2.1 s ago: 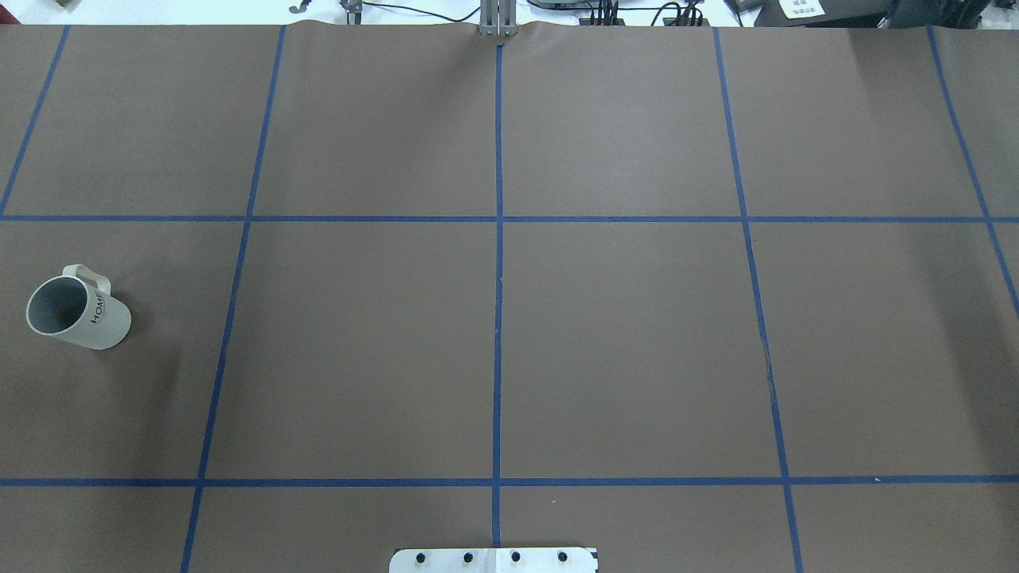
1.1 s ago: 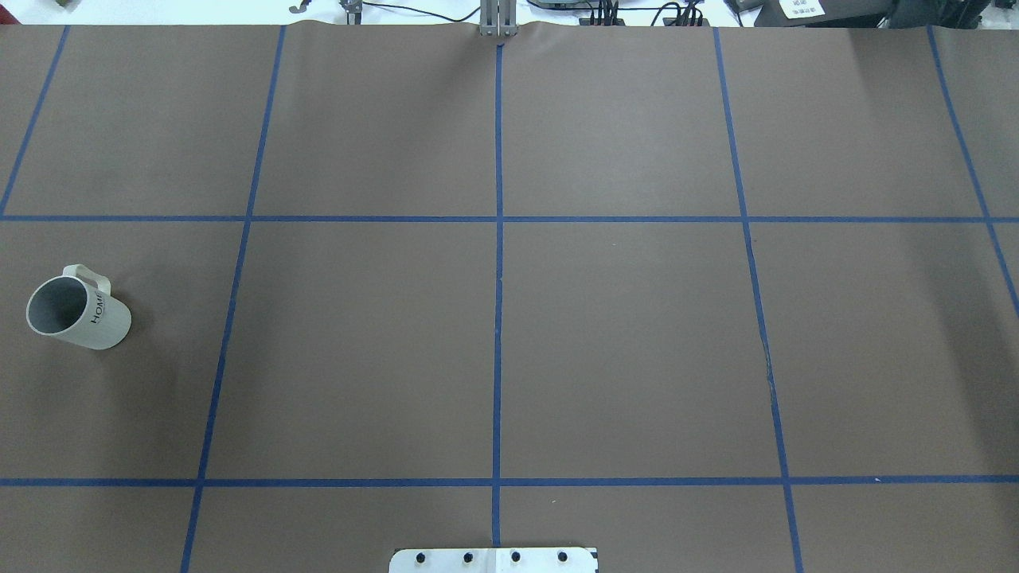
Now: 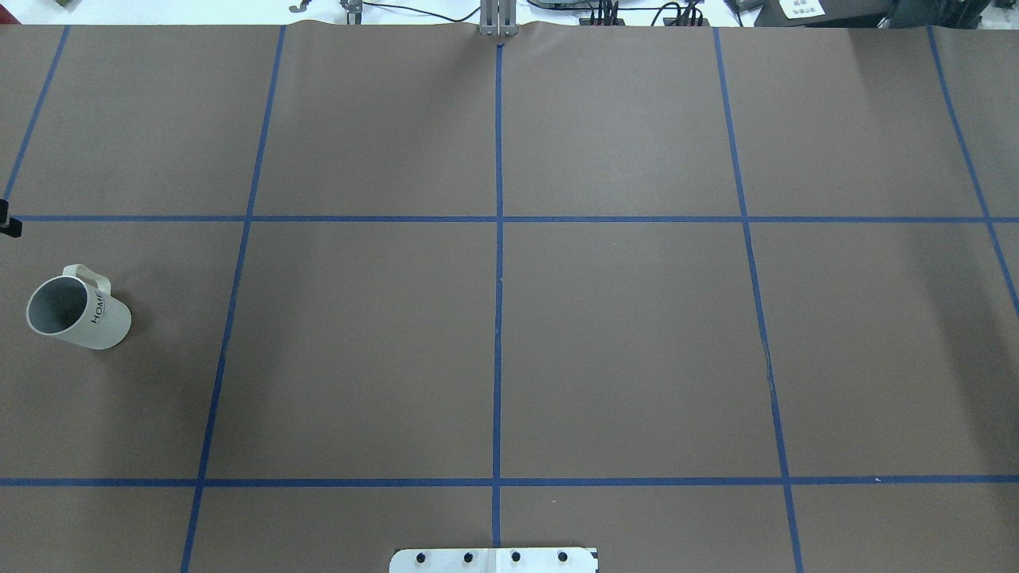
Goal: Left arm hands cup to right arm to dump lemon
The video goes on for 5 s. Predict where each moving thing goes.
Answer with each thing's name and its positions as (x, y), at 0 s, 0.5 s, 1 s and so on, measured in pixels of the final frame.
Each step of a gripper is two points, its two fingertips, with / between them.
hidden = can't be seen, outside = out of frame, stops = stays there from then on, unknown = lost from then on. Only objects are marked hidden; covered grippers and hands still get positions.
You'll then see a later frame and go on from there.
white mug: (80, 310) (80, 310) (80, 310) (80, 308) (103, 269) (169, 185) (264, 110) (335, 102) (387, 102) (442, 114) (493, 131)
robot's left gripper: outside/(22, 232) outside/(60, 279) (9, 305)/(65, 301) (44, 308)/(53, 308) (48, 276)/(51, 276) (125, 179)/(128, 178) (222, 109)/(225, 108) (300, 109)/(302, 107) (345, 104)/(347, 102) (420, 117)/(422, 115) (472, 133)/(474, 131)
robot's right gripper: outside outside outside outside outside outside (995, 153)/outside (834, 129)/(884, 102) (725, 169)/(764, 134) (600, 257)/(643, 216) (565, 283)/(609, 237)

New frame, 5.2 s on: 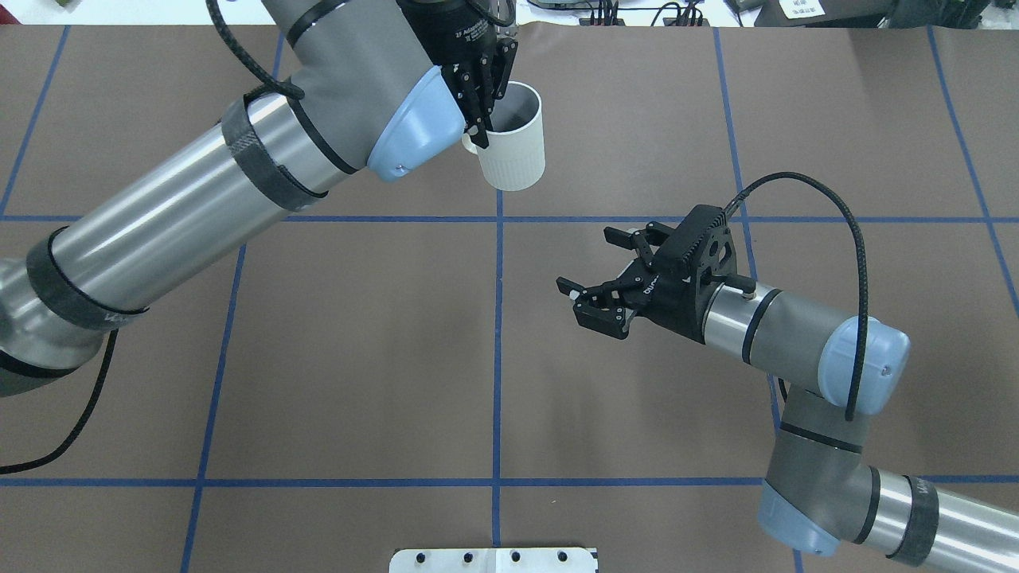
white mug: (509, 137) (530, 171) (549, 203) (563, 222) (573, 227) (579, 230) (581, 232) (582, 234) (583, 233) (593, 218) (657, 172)
robot's left gripper: (483, 143)/(485, 141) (505, 177)/(507, 175) (526, 211)/(528, 209) (537, 229)/(539, 227) (549, 236)/(551, 234) (552, 239)/(554, 237) (555, 242)/(557, 241) (557, 245)/(559, 243) (541, 253)/(580, 224) (528, 249)/(589, 203) (519, 234)/(580, 188)
robot's right gripper: (560, 282)/(603, 236) (557, 283)/(600, 237) (558, 279)/(602, 233) (559, 276)/(603, 231) (556, 276)/(601, 230) (556, 276)/(601, 231) (555, 274)/(598, 231) (553, 270)/(593, 231) (555, 269)/(595, 230) (560, 264)/(600, 225) (622, 211)/(667, 176)

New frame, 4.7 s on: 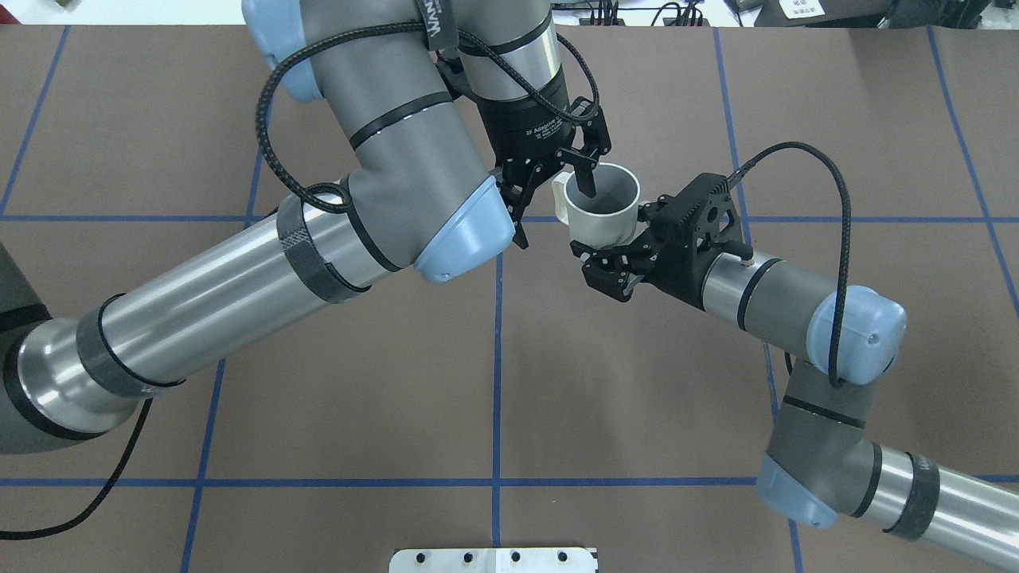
white mug: (600, 207) (719, 144) (872, 110) hidden hidden hidden hidden hidden hidden hidden hidden
robot's left gripper: (524, 241)/(586, 195) (517, 231)/(578, 184) (519, 230)/(582, 182) (519, 227)/(583, 178) (506, 218)/(570, 168) (496, 207)/(559, 157) (481, 199)/(545, 147) (473, 186)/(536, 133) (470, 179)/(533, 125) (467, 174)/(531, 120) (460, 160)/(523, 105)
robot's right gripper: (576, 245)/(618, 208) (678, 180)/(725, 148) (833, 143)/(893, 119) (971, 131)/outside outside outside outside outside outside outside outside

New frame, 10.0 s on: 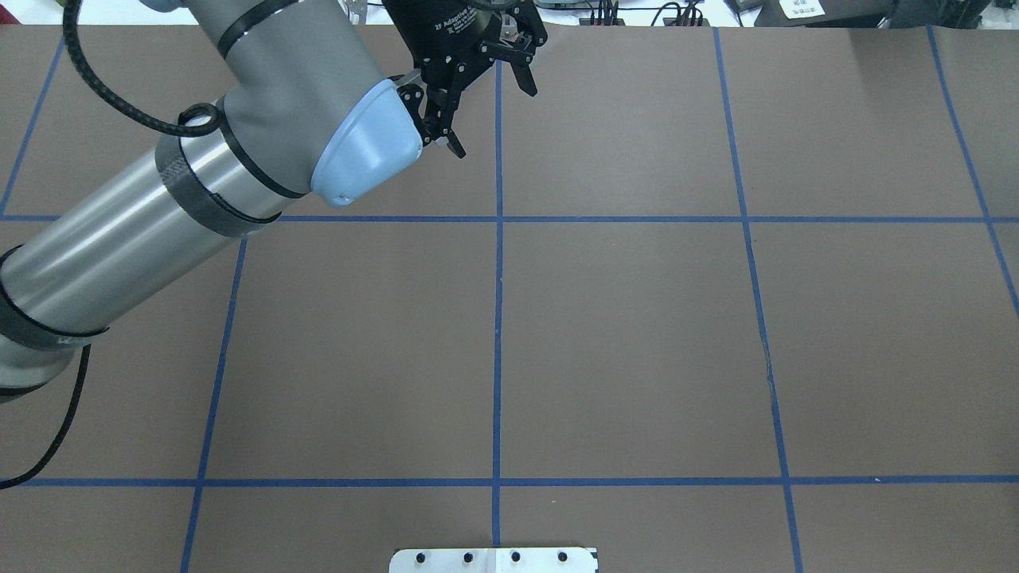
white mug: hidden hidden hidden hidden hidden hidden hidden hidden (892, 10) (819, 48) (732, 103)
robot's left gripper: (462, 150)/(527, 95) (462, 154)/(526, 99) (461, 156)/(525, 102) (459, 158)/(524, 105) (451, 164)/(515, 112) (445, 166)/(510, 117) (442, 164)/(508, 115) (431, 145)/(497, 95) (420, 126)/(488, 76) (413, 113)/(481, 61) (416, 110)/(485, 58)
robot's right gripper: outside outside outside outside outside outside outside outside (894, 9)/(944, 11) (776, 74)/(834, 65) (696, 136)/(757, 118)

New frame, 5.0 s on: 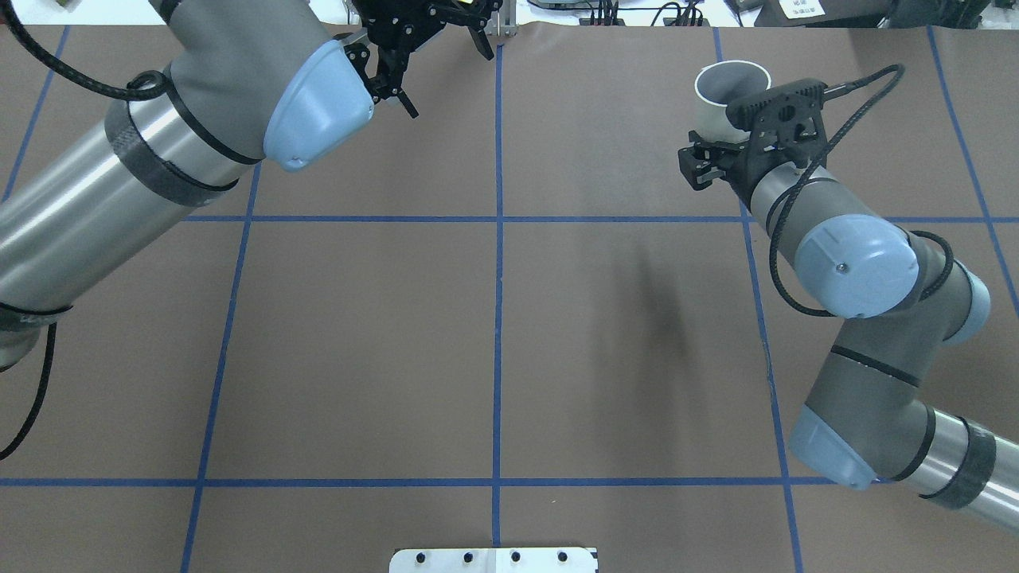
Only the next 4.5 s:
white mug: (729, 105) (678, 138) (640, 159) (613, 171) (587, 181) (580, 182) stops
robot's left gripper: (417, 110)/(485, 59) (434, 127)/(504, 79) (461, 147)/(534, 105) (481, 159)/(554, 119) (484, 163)/(556, 126) (495, 175)/(562, 142) (506, 179)/(563, 151) (521, 191)/(567, 169) (536, 202)/(571, 186) (543, 205)/(568, 193)
robot's right gripper: (694, 138)/(755, 119) (652, 173)/(712, 149) (617, 194)/(676, 168) (584, 216)/(641, 188) (567, 220)/(624, 192) (561, 218)/(618, 190) stops

